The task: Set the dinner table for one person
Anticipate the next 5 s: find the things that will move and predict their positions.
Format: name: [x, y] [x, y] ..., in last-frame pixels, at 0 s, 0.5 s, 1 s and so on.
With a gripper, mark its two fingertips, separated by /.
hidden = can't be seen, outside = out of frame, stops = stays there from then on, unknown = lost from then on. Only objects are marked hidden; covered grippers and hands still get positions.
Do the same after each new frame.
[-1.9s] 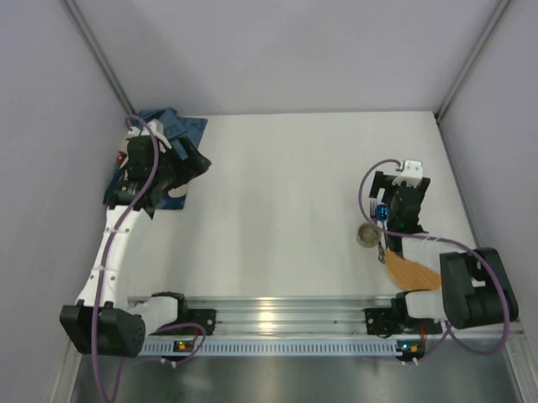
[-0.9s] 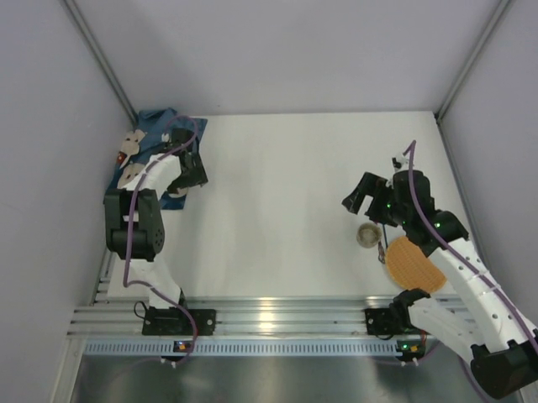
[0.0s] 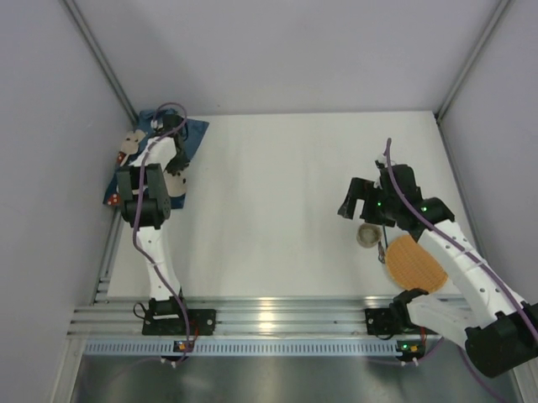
blue cartoon placemat: [155, 160] [164, 161] [234, 171] [258, 175] [261, 175] [261, 175] [263, 183] [265, 189] [266, 189] [266, 194] [266, 200]
small beige cup: [368, 235] [368, 235] [368, 235] [368, 235] [368, 235] [368, 235] [368, 235] [370, 237] [356, 177] [332, 164] [328, 165]
robot's left gripper: [173, 173]/[179, 171] [195, 173]/[195, 173] [292, 168]/[317, 161] [246, 163]/[272, 153] [222, 208]/[250, 200] [246, 207]/[272, 203] [254, 215]/[279, 212] [261, 223]/[287, 220] [259, 225]/[285, 224] [262, 233]/[288, 236] [263, 244]/[289, 250]
robot's right gripper: [340, 211]/[368, 217] [340, 210]/[369, 216] [345, 208]/[375, 214] [315, 191]/[340, 196] [333, 200]/[361, 203] [347, 228]/[373, 230] [352, 236]/[367, 237] [360, 236]/[361, 236] [348, 178]/[349, 178] [322, 164]/[323, 164] [320, 165]/[320, 165]

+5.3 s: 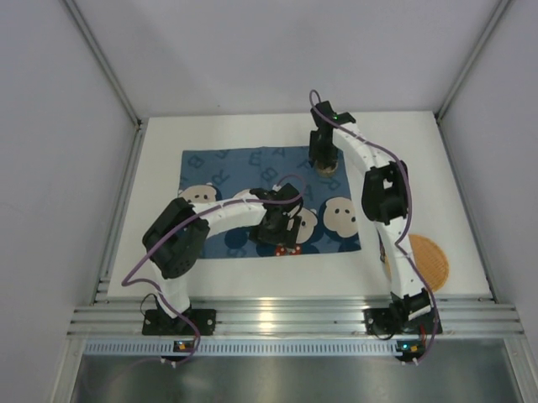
blue metallic spoon: hidden [384, 229] [384, 229] [384, 229] [386, 231] [379, 218] [342, 193] [306, 206] [308, 202] stops
purple metallic fork: [378, 230] [378, 230] [378, 230] [378, 230] [375, 229] [369, 224] stops
robot's left gripper: [262, 245]/[288, 251] [267, 236]/[294, 242] [267, 234]/[295, 238] [254, 246]/[283, 248] [254, 247]/[283, 247] [254, 246]/[283, 247] [261, 229]/[291, 231] [241, 228]/[272, 226] [228, 239]/[259, 235] [228, 240]/[259, 237] [236, 240]/[266, 239]
robot's right gripper: [312, 166]/[323, 167] [346, 156]/[365, 161] [383, 226]/[393, 230] [385, 227]/[391, 229] [386, 229]/[387, 229] [388, 210]/[388, 210] [338, 184]/[338, 184] [304, 204]/[305, 204] [308, 195]/[308, 195] [304, 198]/[317, 197] [369, 199]/[383, 203]

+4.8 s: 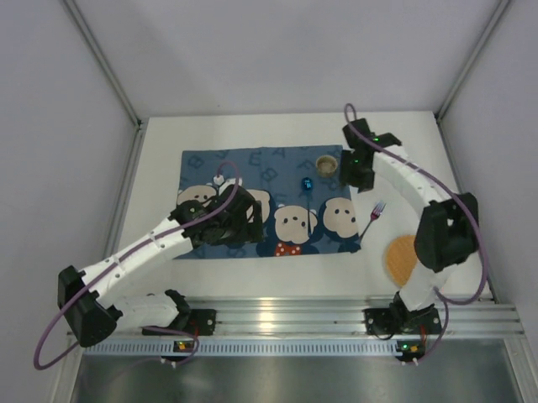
purple metallic fork: [370, 223] [370, 223] [369, 226] [373, 205] [372, 201] [367, 207] [362, 205] [335, 203] [264, 206] [227, 209] [217, 211]
robot's left gripper: [231, 239]/[261, 237] [241, 239]/[271, 238] [239, 238]/[270, 238] [257, 215]/[288, 218] [333, 200]/[361, 217] [345, 205]/[367, 220] [353, 211]/[361, 217] [343, 208]/[343, 208] [262, 223]/[262, 223] [228, 220]/[228, 220] [219, 221]/[219, 221]
robot's right gripper: [343, 189]/[357, 191] [367, 221]/[379, 224] [370, 226]/[372, 227] [380, 210]/[381, 210] [372, 197]/[372, 198] [366, 199]/[366, 199] [363, 197]/[363, 197] [352, 189]/[377, 203] [344, 172]/[372, 186] [340, 179]/[367, 191] [337, 185]/[364, 197]

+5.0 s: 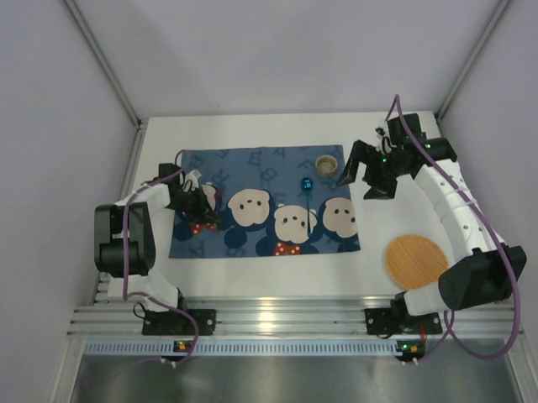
round orange woven plate: [416, 263] [416, 263] [416, 263] [416, 263] [421, 262] [429, 259] [378, 230] [364, 227] [362, 229] [360, 230] [353, 218]
robot's left gripper: [219, 221]/[219, 221] [208, 218]/[215, 214] [221, 207]/[228, 204] [244, 209]/[251, 208] [242, 213]/[249, 211] [246, 215]/[253, 214] [306, 201]/[315, 201] [350, 216]/[360, 220] [351, 216]/[356, 218] [345, 221]/[347, 221] [347, 207]/[349, 208]
robot's right gripper: [337, 185]/[364, 197] [337, 198]/[364, 209] [349, 221]/[376, 234] [382, 231]/[410, 246] [400, 245]/[406, 248] [405, 244]/[406, 244] [363, 210]/[364, 211] [356, 207]/[357, 207] [353, 205]/[354, 206] [347, 208]/[348, 209] [363, 166]/[381, 185]

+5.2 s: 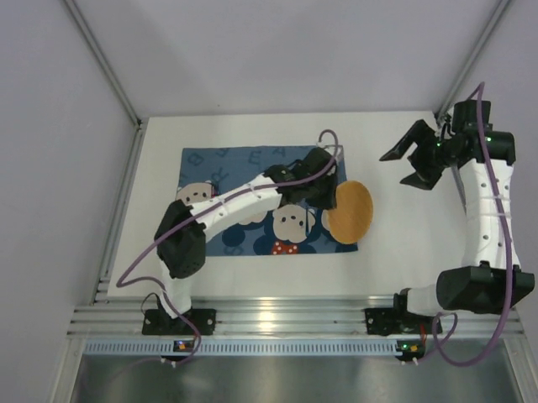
round orange woven plate: [350, 212] [270, 187] [267, 196] [263, 203] stops
robot's left gripper: [332, 204]/[334, 204] [250, 193]/[251, 192] [246, 203]/[248, 203] [239, 209]/[245, 207] [224, 213]/[237, 208] [186, 187]/[205, 185] [189, 204]/[206, 204] [181, 201]/[200, 199] [177, 197]/[203, 195] stops
robot's right gripper: [381, 160]/[400, 181] [377, 180]/[396, 201] [375, 193]/[393, 213] [377, 193]/[396, 213] [376, 193]/[395, 213] [363, 170]/[391, 172] [378, 193]/[409, 189] [377, 204]/[408, 199] [349, 183]/[378, 184] [364, 200]/[395, 196] [381, 192]/[411, 196]

